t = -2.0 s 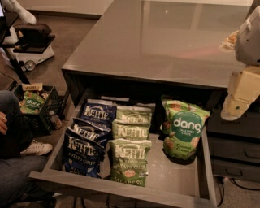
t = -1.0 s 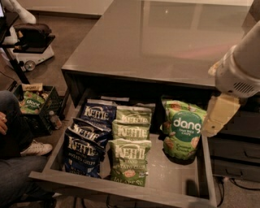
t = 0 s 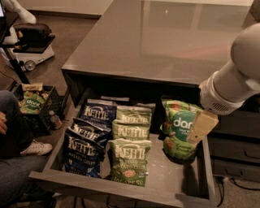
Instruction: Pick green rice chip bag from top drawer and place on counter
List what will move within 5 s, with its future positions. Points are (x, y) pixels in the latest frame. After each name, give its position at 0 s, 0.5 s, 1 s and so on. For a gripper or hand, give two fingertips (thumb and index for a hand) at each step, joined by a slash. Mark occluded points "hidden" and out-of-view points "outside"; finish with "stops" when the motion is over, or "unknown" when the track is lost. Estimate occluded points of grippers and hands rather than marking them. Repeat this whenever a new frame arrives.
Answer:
green rice chip bag: (184, 129) (184, 129) (184, 129) (184, 129) (184, 129) (184, 130) (184, 131) (183, 131) (184, 128) (186, 126) (191, 126)
robot gripper: (191, 143)/(201, 90) (184, 142)/(195, 95) (178, 137)/(188, 95) (175, 134)/(185, 95) (173, 135)/(183, 97) (173, 134)/(180, 102) (173, 128)/(177, 111) (175, 123)/(177, 115) (177, 120)/(179, 113) (181, 117)/(183, 110) (187, 114)/(189, 106)

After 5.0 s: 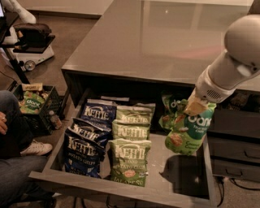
green rice chip bag: (191, 126) (197, 114) (202, 98) (204, 88) (206, 85) (214, 67) (217, 53) (216, 48) (213, 47) (210, 48) (206, 49)
robot gripper: (187, 114)/(189, 106) (193, 101)/(194, 94) (197, 85)/(199, 78) (199, 75)/(200, 68) (201, 72)/(203, 64) (208, 55)/(209, 47) (212, 41)/(213, 33) (211, 36)/(212, 29) (207, 35)/(208, 28) (202, 36)/(204, 29) (197, 37)/(199, 30)

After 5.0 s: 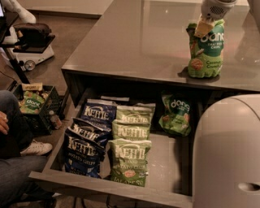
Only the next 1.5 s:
green rice chip bag: (206, 49) (206, 48) (203, 50) (199, 52)
robot gripper: (197, 37)/(199, 30) (197, 37)/(199, 29) (196, 45)/(200, 24) (194, 53)/(202, 20)
human hand: (7, 121)/(6, 134) (7, 121)/(4, 131) (7, 120)/(3, 130) (7, 120)/(2, 129)

